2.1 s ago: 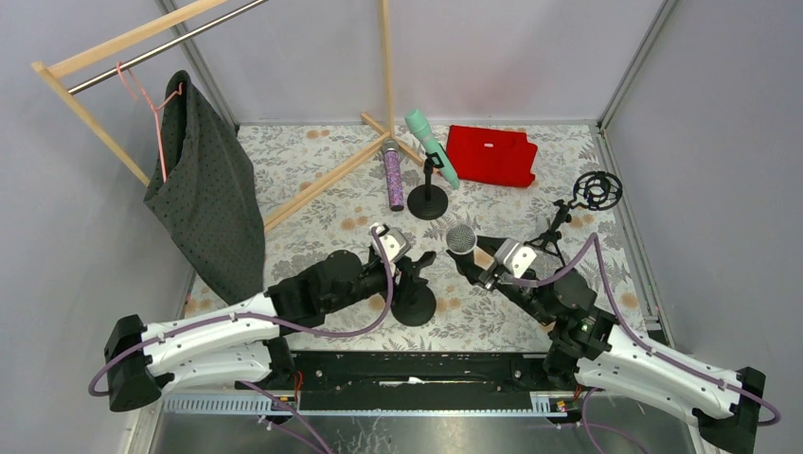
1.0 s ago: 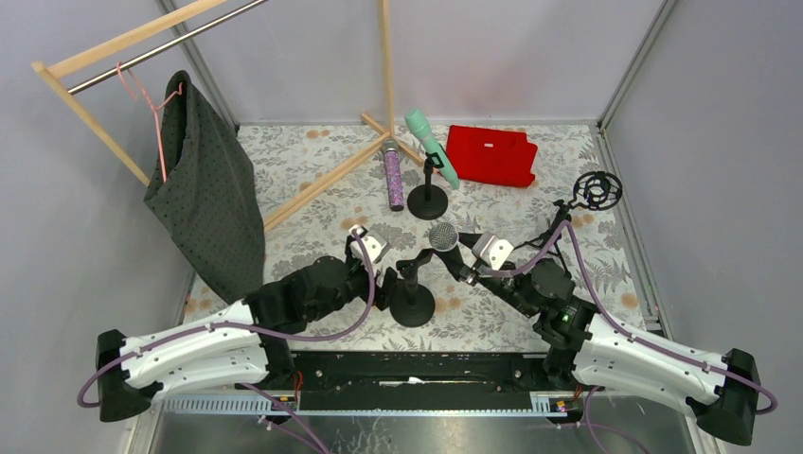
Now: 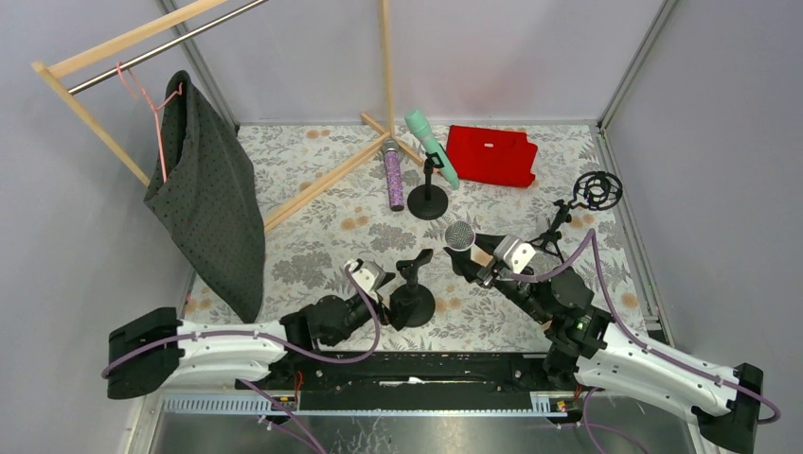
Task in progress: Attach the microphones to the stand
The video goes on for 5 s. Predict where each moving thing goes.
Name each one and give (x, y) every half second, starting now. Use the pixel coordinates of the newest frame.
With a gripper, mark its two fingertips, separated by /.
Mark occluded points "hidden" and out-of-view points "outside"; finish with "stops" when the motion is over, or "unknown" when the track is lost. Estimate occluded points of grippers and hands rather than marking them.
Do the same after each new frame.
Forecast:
black round-base microphone stand: (413, 292) (412, 291) (406, 278) (414, 270) stops
robot's left gripper: (396, 274)/(421, 297) (408, 269)/(423, 282) (408, 260)/(415, 267) (423, 252)/(425, 261) (404, 248)/(417, 277) (370, 217)/(396, 245) (377, 222)/(400, 253) (399, 222)/(416, 258) (409, 223)/(420, 252) (413, 229)/(420, 250) (414, 230)/(421, 250)
robot's right gripper: (446, 244)/(459, 229) (448, 245)/(460, 231) (451, 248)/(463, 234) (462, 249)/(475, 235) (462, 251)/(475, 237) (461, 250)/(474, 236) (461, 251)/(473, 237) (463, 251)/(475, 237) (462, 251)/(475, 236) (462, 251)/(475, 236) (449, 233)/(463, 219)

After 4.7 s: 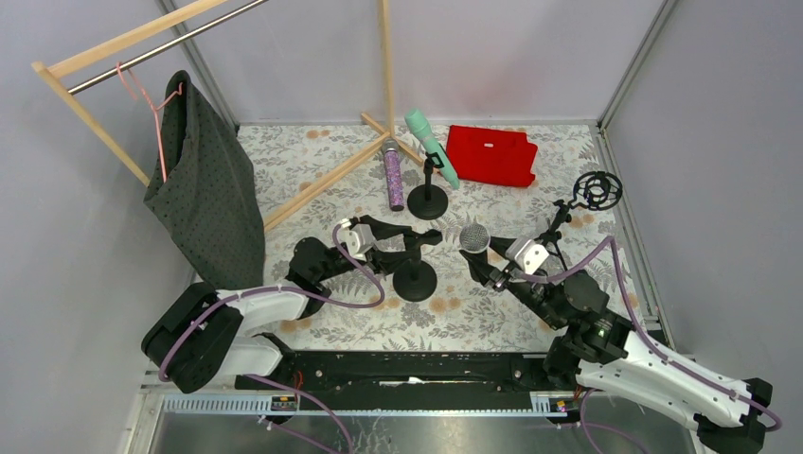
black microphone with silver head: (476, 252) (454, 236) (455, 235) (456, 235) (457, 235) (459, 237) (459, 237) (454, 237) (444, 238) (436, 236) (437, 235)
robot's right gripper: (461, 247)/(474, 233) (442, 230)/(455, 216) (431, 226)/(444, 212) (433, 227)/(446, 212) (441, 228)/(455, 214) (443, 230)/(457, 216) (443, 231)/(456, 217) (443, 232)/(456, 218) (436, 230)/(449, 216) (424, 231)/(436, 216) (422, 230)/(434, 216)

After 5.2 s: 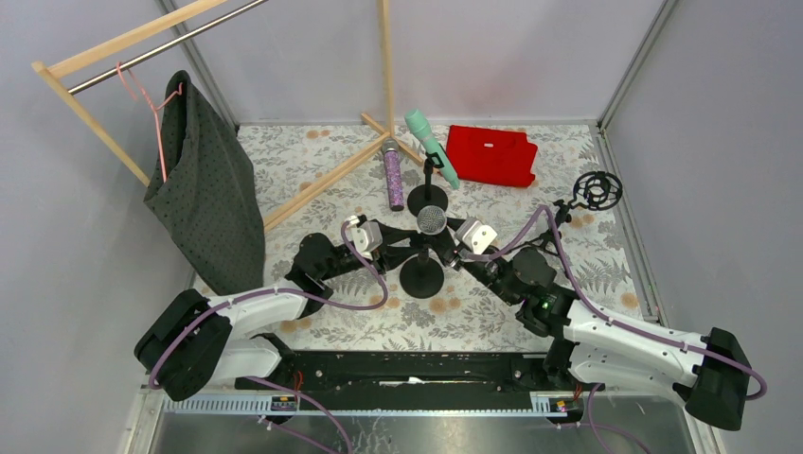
black microphone with silver head: (438, 235) (440, 234) (455, 239) (454, 238) (450, 240) (446, 241) (434, 239) (433, 240) (437, 241) stops
robot's left gripper: (419, 235)/(423, 246) (420, 236)/(423, 246) (421, 237)/(425, 247) (421, 234)/(426, 250) (420, 237)/(427, 258) (420, 241)/(424, 254) (420, 240)/(423, 252) (419, 232)/(429, 266) (414, 224)/(428, 260) (400, 239)/(415, 273) (411, 261)/(424, 293)
robot's right gripper: (423, 230)/(435, 215) (423, 230)/(436, 216) (434, 234)/(447, 221) (433, 232)/(446, 220) (427, 237)/(439, 223) (425, 237)/(438, 223) (416, 236)/(428, 221) (417, 238)/(428, 224) (419, 241)/(435, 221) (428, 245)/(451, 217) (459, 249)/(484, 221)

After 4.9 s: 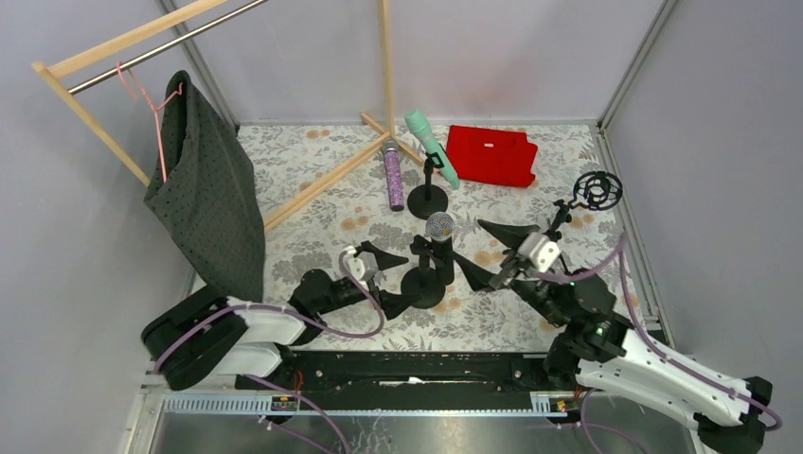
black microphone with silver head: (440, 243) (440, 245) (437, 238) (422, 220) (417, 176) (424, 160) (416, 175) stops
black round-base microphone stand: (423, 277) (423, 277) (420, 273) (407, 259) (402, 218) stops
robot's left gripper: (409, 260)/(423, 294) (428, 254)/(439, 279) (432, 261)/(435, 269) (412, 243)/(418, 250) (405, 203)/(411, 208) (409, 193)/(415, 198) (390, 202)/(414, 220) (363, 215)/(388, 214) (342, 210)/(369, 195) (358, 185)/(383, 168) (370, 173)/(396, 160)
robot's right gripper: (450, 250)/(476, 220) (469, 250)/(489, 230) (470, 249)/(484, 233) (469, 250)/(482, 236) (472, 252)/(484, 239) (473, 253)/(486, 239) (472, 253)/(486, 239) (474, 254)/(494, 237) (476, 269)/(499, 263) (481, 284)/(505, 283) (488, 285)/(510, 285)

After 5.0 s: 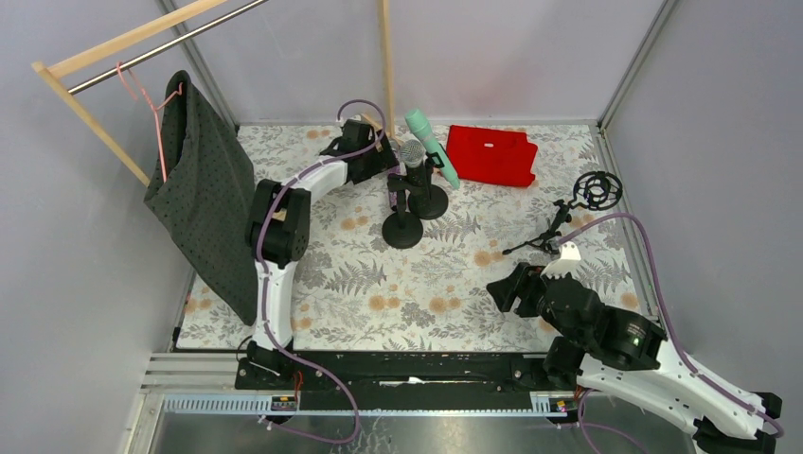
purple glitter microphone: (393, 176) (393, 176) (387, 177) (344, 182) (311, 190) (340, 194) (388, 206) (422, 216) (439, 232) (440, 234) (436, 240)
robot's left gripper: (370, 175)/(396, 162) (379, 181)/(401, 175) (383, 181)/(394, 178) (341, 192)/(353, 188) (307, 197)/(320, 191) (323, 196)/(335, 205) (359, 194)/(367, 205) (415, 221)/(422, 234) (432, 238)/(438, 252) (435, 237)/(444, 256) (436, 239)/(447, 263)
robot's right gripper: (488, 285)/(510, 285) (492, 286)/(513, 287) (493, 286)/(513, 287) (496, 281)/(518, 283) (499, 269)/(520, 271) (459, 260)/(479, 253) (422, 238)/(435, 218) (429, 224)/(443, 211) (430, 222)/(438, 217) (430, 225)/(439, 219) (421, 237)/(432, 228)

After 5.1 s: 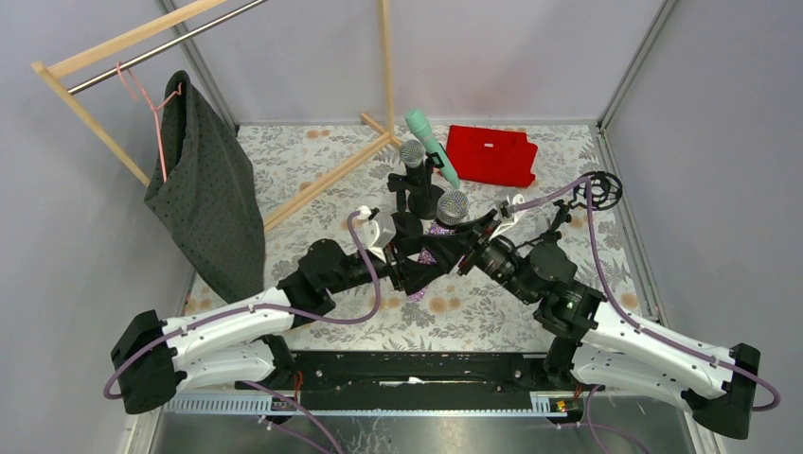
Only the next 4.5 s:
purple glitter microphone: (435, 242) (435, 245) (399, 226) (385, 220) (385, 222) (384, 223) (383, 224) (377, 221) (368, 217) (364, 216)
black tripod stand with shock mount: (570, 214) (570, 214) (570, 214) (570, 214) (570, 214) (570, 214) (565, 217) (536, 224) (491, 242) (458, 260)
robot's left gripper: (439, 244)/(449, 267) (444, 256)/(450, 270) (397, 227)/(410, 235) (391, 232)/(404, 239) (387, 232)/(401, 240) (385, 234)/(399, 242) (384, 233)/(397, 242) (380, 229)/(394, 238) (373, 226)/(387, 234) (368, 225)/(383, 233)
robot's right gripper: (421, 235)/(432, 227) (420, 241)/(434, 230) (474, 234)/(499, 229) (520, 223)/(553, 233) (537, 210)/(568, 222) (554, 203)/(580, 214) (556, 205)/(572, 211) (532, 215)/(548, 218) (480, 242)/(495, 237) (458, 268)/(470, 258)

